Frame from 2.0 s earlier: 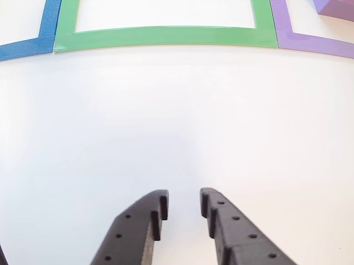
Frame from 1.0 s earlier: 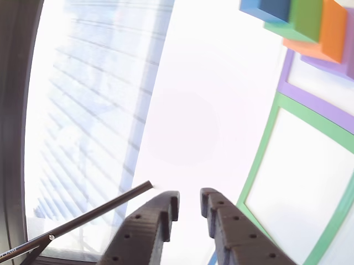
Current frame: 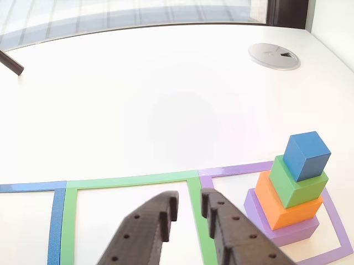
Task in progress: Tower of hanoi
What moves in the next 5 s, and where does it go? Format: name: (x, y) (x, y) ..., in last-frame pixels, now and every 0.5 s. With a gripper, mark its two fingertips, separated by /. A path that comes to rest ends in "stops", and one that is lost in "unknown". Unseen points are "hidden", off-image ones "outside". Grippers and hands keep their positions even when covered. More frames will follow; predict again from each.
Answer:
small blue cube: (307, 156) (264, 141) (226, 111) (191, 102) (169, 114) (150, 138) (119, 195) (117, 205) (124, 205) (137, 190) (151, 194)
green block: (298, 179) (256, 163) (221, 126) (190, 113) (169, 125) (153, 152) (128, 216) (124, 226) (131, 230) (142, 220) (156, 225)
black robot gripper: (173, 197)/(206, 194) (173, 197)/(206, 194) (173, 197)/(206, 194) (169, 196)/(206, 194) (165, 196)/(206, 194) (146, 196)/(206, 194) (98, 195)/(206, 194) (51, 201)/(206, 194) (50, 201)/(206, 194) (51, 201)/(206, 194) (73, 199)/(206, 194)

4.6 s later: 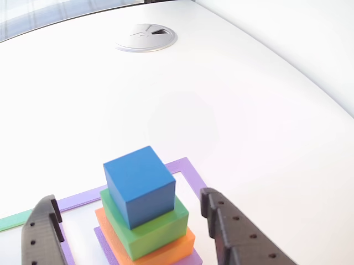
small blue cube: (140, 187) (154, 195) (167, 204) (175, 206) stops
green block: (144, 218) (159, 227) (175, 236) (181, 237) (185, 225) (212, 169) (239, 161) (261, 181) (295, 180) (337, 172) (353, 150)
black robot gripper: (51, 201)/(206, 194) (79, 198)/(206, 194) (106, 195)/(206, 194) (139, 194)/(207, 194) stops

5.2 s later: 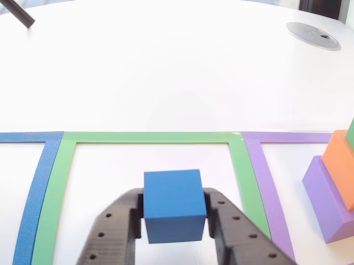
small blue cube: (175, 206) (175, 206) (170, 211) (166, 210) hidden (100, 187) (74, 200) hidden hidden hidden hidden
green block: (353, 138) hidden hidden (353, 128) (296, 190) (199, 140) (149, 145) (123, 158) (104, 180) (98, 218) (110, 214)
black robot gripper: (139, 194)/(207, 194) (139, 194)/(207, 194) (128, 194)/(206, 194) (113, 194)/(206, 194) (164, 196)/(206, 194) (172, 197)/(206, 194) (160, 196)/(206, 194) (88, 202)/(206, 194) (17, 209)/(206, 194) (10, 211)/(206, 194) (10, 211)/(206, 194)

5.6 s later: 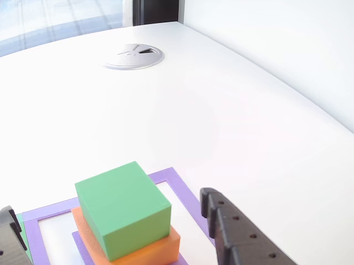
small blue cube: hidden hidden hidden hidden hidden hidden hidden hidden hidden (242, 201) (298, 252)
green block: (124, 210) (139, 207) (149, 208) (158, 208) (164, 205) stops
black robot gripper: (9, 211)/(206, 194) (17, 209)/(206, 194) (60, 201)/(206, 194) (98, 195)/(206, 194) (118, 194)/(207, 194) stops

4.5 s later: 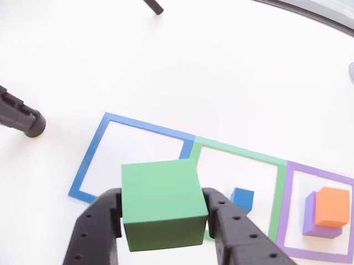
small blue cube: (242, 201) (298, 252) hidden hidden hidden hidden (353, 264) (290, 227) (211, 179) (160, 156) (145, 167)
green block: (164, 205) (164, 204) (164, 204) (164, 204) (164, 204) (163, 207) (153, 236) (124, 213) (91, 175) (65, 164) (34, 181)
black robot gripper: (118, 194)/(207, 194) (118, 194)/(207, 193) (118, 194)/(207, 193) (118, 194)/(207, 193) (118, 194)/(207, 193) (110, 194)/(206, 193) (113, 194)/(206, 194) (135, 195)/(206, 194) (161, 196)/(206, 194) (161, 196)/(206, 194) (109, 196)/(206, 194)

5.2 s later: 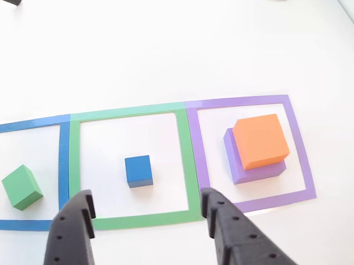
small blue cube: (139, 171) (131, 222) (141, 221) (138, 212) (158, 204) (161, 199) (174, 198) stops
green block: (22, 187) (0, 235) hidden hidden hidden hidden hidden (0, 255) hidden hidden hidden
black robot gripper: (87, 195)/(206, 194) (67, 198)/(206, 194) (66, 198)/(206, 194) (66, 198)/(206, 194) (66, 198)/(206, 194) (104, 195)/(206, 194) (140, 194)/(207, 194) stops

